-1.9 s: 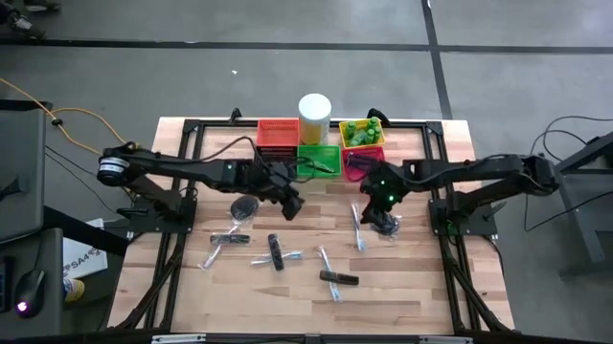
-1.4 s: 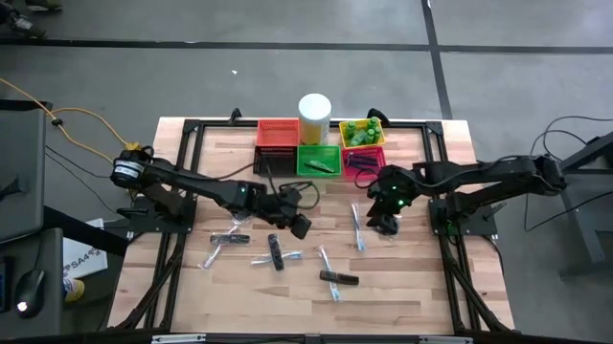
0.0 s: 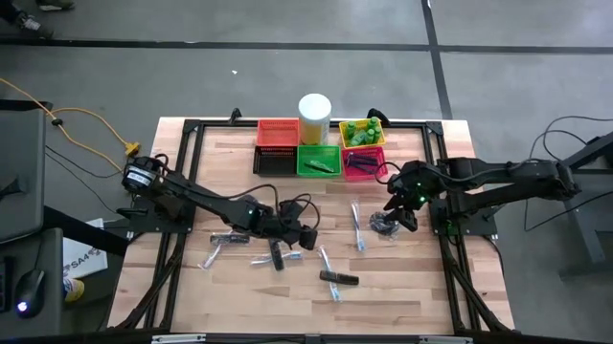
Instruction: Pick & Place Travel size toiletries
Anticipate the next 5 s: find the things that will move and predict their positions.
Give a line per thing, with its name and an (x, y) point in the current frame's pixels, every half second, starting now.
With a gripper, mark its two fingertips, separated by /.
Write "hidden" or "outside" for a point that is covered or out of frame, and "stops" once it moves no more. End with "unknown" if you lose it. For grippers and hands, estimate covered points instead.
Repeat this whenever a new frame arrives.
black comb: (339, 278) (339, 278) (339, 278) (339, 278) (345, 279) (353, 281) stops
robot's left gripper: (308, 231)/(316, 235) (318, 244)/(326, 245) (317, 256)/(325, 256) (319, 265)/(327, 264) (324, 272)/(332, 271) stops
robot's right gripper: (383, 219)/(384, 210) (382, 218)/(383, 210) (382, 218)/(382, 210) (382, 219)/(382, 210) (383, 219)/(382, 209) (386, 221)/(386, 212) (387, 221)/(387, 212) (387, 221)/(387, 212) (386, 222)/(384, 213) (389, 228)/(387, 219) (393, 235)/(392, 234)

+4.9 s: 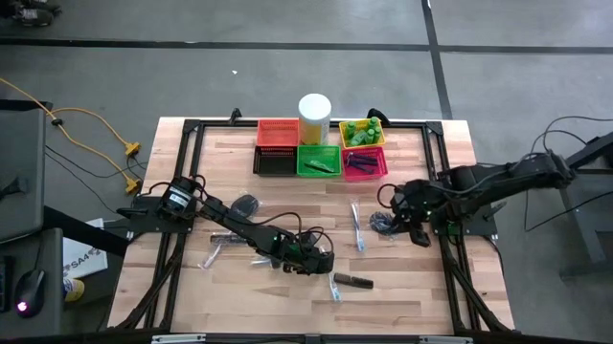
black comb: (353, 281) (353, 281) (353, 281) (353, 281) (353, 281) (353, 281) (351, 282) (347, 281) (341, 279) stops
robot's left gripper: (321, 271)/(329, 271) (321, 272)/(330, 272) (317, 266)/(324, 270) (313, 267)/(320, 272) (310, 267)/(318, 271) (313, 268)/(320, 272) (316, 269)/(323, 273) (314, 269)/(322, 273) (314, 270)/(321, 274) (313, 274)/(320, 279) (314, 279)/(321, 283)
robot's right gripper: (391, 233)/(390, 228) (395, 242)/(395, 242) (386, 272)/(386, 272) (372, 289)/(372, 289) (379, 285)/(379, 285) (374, 283)/(374, 283) (375, 285)/(375, 285) (368, 285)/(368, 285) (355, 276)/(355, 276) (351, 271)/(351, 271) (348, 270)/(348, 270)

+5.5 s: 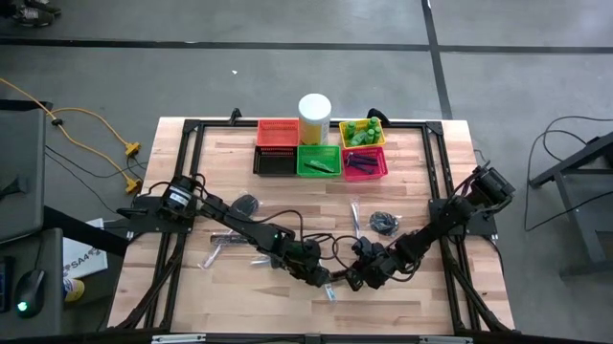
black comb: (337, 276) (337, 276) (337, 277) (331, 278) (327, 277) (324, 277) (327, 265) (329, 221) (323, 179) (314, 154) (315, 156)
robot's left gripper: (313, 282)/(320, 286) (313, 282)/(320, 286) (313, 281)/(320, 285) (312, 282)/(320, 286) (311, 287)/(316, 290) (312, 291)/(312, 291) (317, 286)/(317, 286) (316, 231)/(317, 232) (312, 183)/(312, 184) (301, 159)/(301, 159) (302, 158)/(302, 159)
robot's right gripper: (347, 270)/(347, 270) (350, 271)/(350, 271) (352, 273)/(352, 273) (346, 278)/(346, 278) (346, 277)/(346, 277) (346, 278)/(346, 278) (349, 270)/(349, 270) (360, 231)/(360, 231) (362, 202)/(362, 202) (360, 186)/(360, 186) (359, 173)/(359, 173)

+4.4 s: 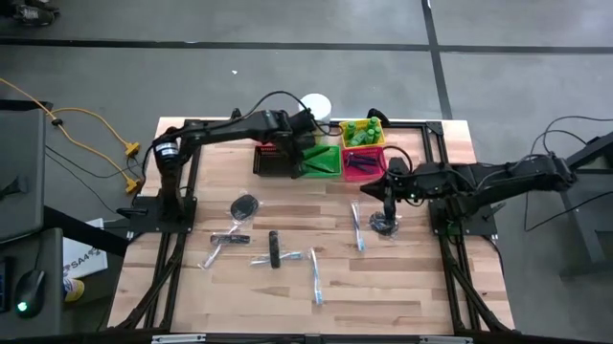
robot's left gripper: (300, 159)/(300, 160) (301, 158)/(301, 158) (306, 155)/(306, 158) (292, 156)/(294, 161) (273, 173)/(274, 177) (242, 191)/(244, 194) (231, 200)/(234, 203) (232, 202)/(235, 204) (236, 199)/(239, 200) (235, 203)/(239, 204) (226, 211)/(233, 213)
robot's right gripper: (360, 190)/(360, 190) (360, 175)/(360, 175) (356, 173)/(356, 173) (356, 174)/(356, 174) (355, 178)/(355, 178) (355, 178)/(355, 178) (355, 176)/(355, 176) (356, 177)/(356, 177) stops

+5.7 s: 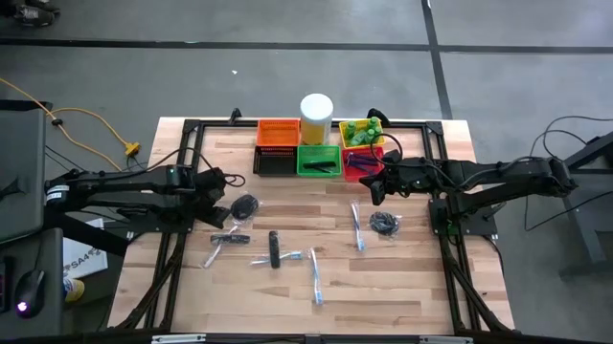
robot's left gripper: (217, 225)/(223, 227) (215, 227)/(222, 229) (213, 228)/(221, 230) (214, 232)/(221, 234) (213, 237)/(220, 239) (214, 236)/(221, 238) (223, 223)/(227, 228) (229, 226)/(229, 239) (236, 228)/(233, 243) (238, 229)/(235, 244) (239, 233)/(236, 247)

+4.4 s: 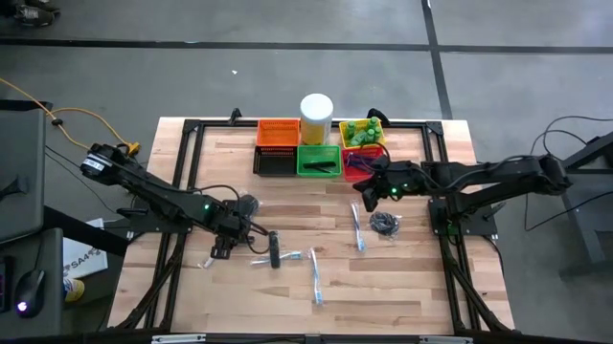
black comb in clear wrapper: (235, 240) (236, 239) hidden hidden hidden (259, 226) (278, 207) (292, 183) (304, 171) (316, 159) (323, 152)
robot's left gripper: (238, 228)/(235, 243) (239, 232)/(236, 247) (237, 233)/(234, 247) (236, 236)/(235, 243) (237, 236)/(235, 243) (244, 233)/(242, 241) (268, 213)/(268, 221) (296, 178)/(298, 186) (316, 154)/(319, 162) stops
robot's right gripper: (353, 186)/(353, 186) (352, 187)/(352, 187) (352, 187)/(352, 187) (352, 187)/(352, 187) (352, 187)/(352, 187) (352, 187)/(352, 187) (349, 191)/(349, 191) (348, 190)/(348, 190) (345, 182)/(347, 175) stops

